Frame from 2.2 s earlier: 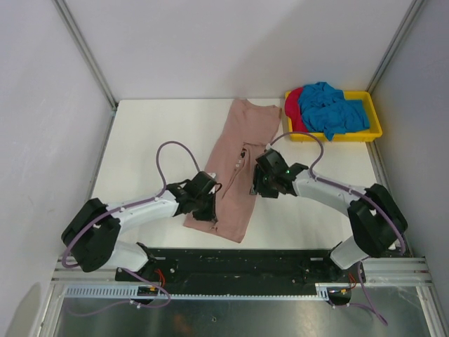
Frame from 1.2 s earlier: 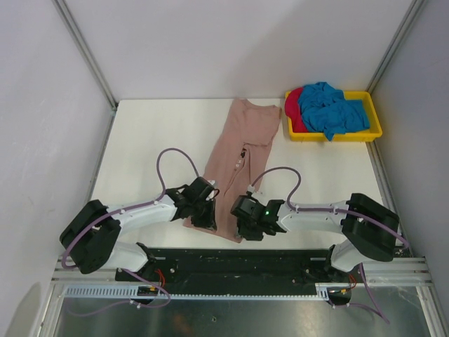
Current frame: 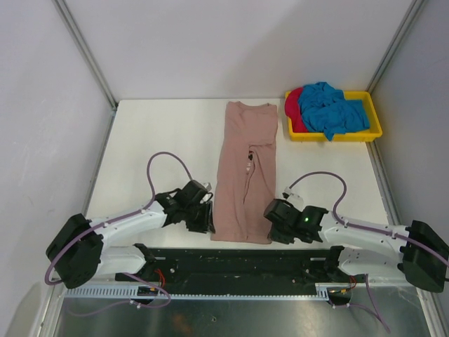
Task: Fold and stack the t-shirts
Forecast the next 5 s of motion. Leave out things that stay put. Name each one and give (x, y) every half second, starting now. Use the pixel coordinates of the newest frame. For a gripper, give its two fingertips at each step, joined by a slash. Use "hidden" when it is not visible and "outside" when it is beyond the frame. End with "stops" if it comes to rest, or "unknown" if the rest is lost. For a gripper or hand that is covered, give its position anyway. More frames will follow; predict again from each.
pink t-shirt: (247, 174) (247, 174) (247, 174) (247, 174) (247, 174) (247, 179) (249, 167) (249, 156) (249, 152) stops
robot's left gripper: (208, 231)/(214, 231) (206, 236)/(213, 236) (209, 237)/(216, 237) (210, 236)/(217, 236) (217, 237)/(218, 237) (216, 245)/(216, 245) (230, 203)/(230, 203) (233, 169)/(233, 169) (231, 155)/(231, 155) (228, 151)/(232, 151) (224, 148)/(224, 148)
robot's right gripper: (269, 237)/(273, 238) (273, 239)/(281, 241) (271, 238)/(278, 241) (267, 239)/(274, 242) (267, 240)/(270, 241) (269, 248)/(269, 248) (271, 207)/(271, 207) (270, 169)/(270, 169) (273, 156)/(273, 156) (272, 152)/(276, 154) (266, 150)/(268, 150)

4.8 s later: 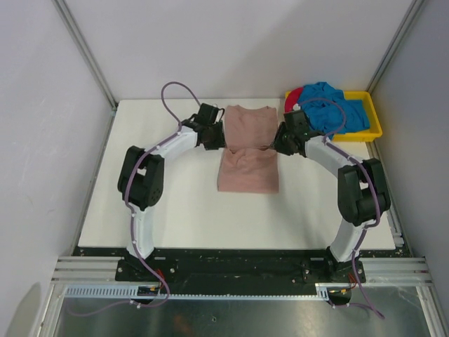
robot's left gripper: (220, 148)/(227, 147) (232, 156)/(232, 156) (231, 154)/(231, 154) (222, 149)/(222, 149) (220, 148)/(224, 147) (227, 146)/(231, 145) (228, 146)/(234, 146) (228, 148)/(232, 148) (226, 146)/(226, 146) stops
robot's right gripper: (271, 147)/(276, 150) (261, 154)/(262, 154) (258, 148)/(259, 148) (261, 153)/(262, 153) (261, 152)/(262, 152) (261, 152)/(262, 152) (261, 152)/(261, 152) (261, 151)/(261, 152) (261, 152)/(261, 152) (264, 151)/(264, 151) (272, 145)/(273, 146)

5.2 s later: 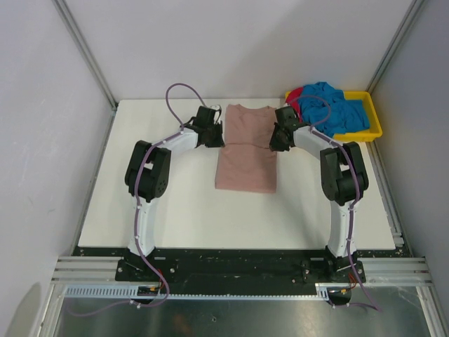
robot's left gripper: (224, 145)/(224, 145) (224, 145)/(224, 145) (215, 144)/(223, 143) (210, 162)/(216, 160) (208, 180)/(214, 178) (208, 183)/(214, 181) (211, 186)/(218, 184) (215, 190)/(221, 188) (216, 187)/(222, 185) stops
robot's right gripper: (273, 149)/(273, 149) (275, 151)/(276, 152) (276, 151)/(277, 151) (279, 156)/(282, 158) (277, 185)/(283, 188) (271, 188)/(277, 190) stops

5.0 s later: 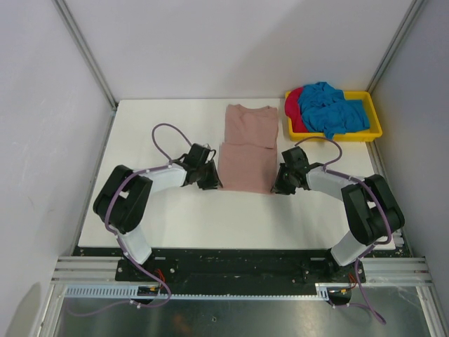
pink t-shirt: (248, 150) (248, 162) (247, 175) (248, 176) (247, 161) (248, 150) (248, 162) (241, 186) (239, 178) stops
robot's left gripper: (219, 187)/(222, 186) (221, 189)/(221, 189) (216, 216)/(216, 216) (217, 209)/(217, 209) (220, 146)/(220, 146) (228, 132)/(228, 132) (222, 152)/(222, 152) (209, 172)/(209, 172) (200, 158)/(212, 152) (207, 178)/(212, 176) (214, 200)/(218, 199)
robot's right gripper: (273, 191)/(274, 191) (273, 192)/(273, 192) (278, 214)/(278, 214) (282, 210)/(282, 210) (278, 156)/(278, 156) (270, 134)/(270, 134) (267, 147)/(267, 147) (266, 168)/(266, 168) (264, 145)/(274, 150) (256, 144)/(266, 146) (256, 153)/(266, 154)

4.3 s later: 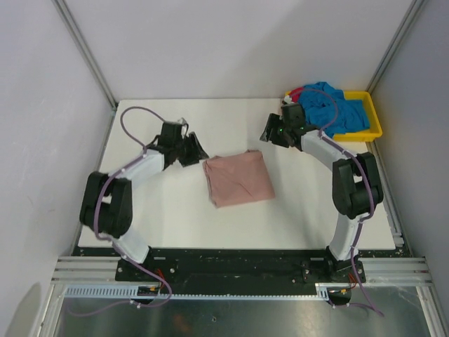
robot's left gripper: (200, 161)/(209, 157) (212, 196)/(216, 195) (216, 203)/(221, 202) (217, 204)/(217, 204) (210, 204)/(210, 204) (205, 201)/(209, 200) (208, 160)/(212, 158) (206, 159)/(211, 157) (206, 158)/(209, 157) (207, 152)/(207, 152) (206, 154)/(211, 153)
robot's right gripper: (262, 139)/(273, 142) (256, 150)/(266, 151) (256, 153)/(264, 154) (259, 151)/(259, 151) (258, 144)/(258, 144) (257, 145)/(267, 145) (270, 169)/(280, 171) (265, 186)/(275, 188) (263, 188)/(267, 189) (264, 190)/(264, 190) (266, 194)/(266, 194)

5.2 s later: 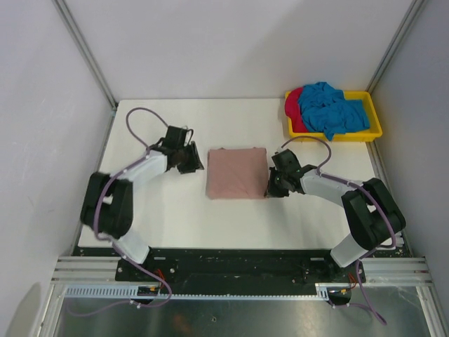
pink t-shirt: (238, 173) (238, 173) (238, 173) (238, 172) (238, 173) (238, 179) (239, 180) (239, 180) (234, 181) (211, 182) (175, 187)
robot's left gripper: (197, 170)/(204, 168) (208, 194)/(213, 193) (212, 195)/(214, 195) (208, 193)/(208, 193) (204, 192)/(204, 192) (202, 200)/(204, 200) (205, 176)/(214, 173) (209, 182)/(219, 179) (217, 182)/(217, 181) (188, 181)/(188, 181) (149, 187)/(149, 187)
robot's right gripper: (266, 195)/(266, 195) (266, 195)/(266, 195) (266, 195)/(266, 195) (269, 192)/(269, 192) (270, 192)/(270, 192) (269, 202)/(271, 203) (274, 192)/(283, 195) (276, 190)/(285, 193) (276, 190)/(285, 193) (275, 194)/(284, 196) (272, 199)/(281, 201)

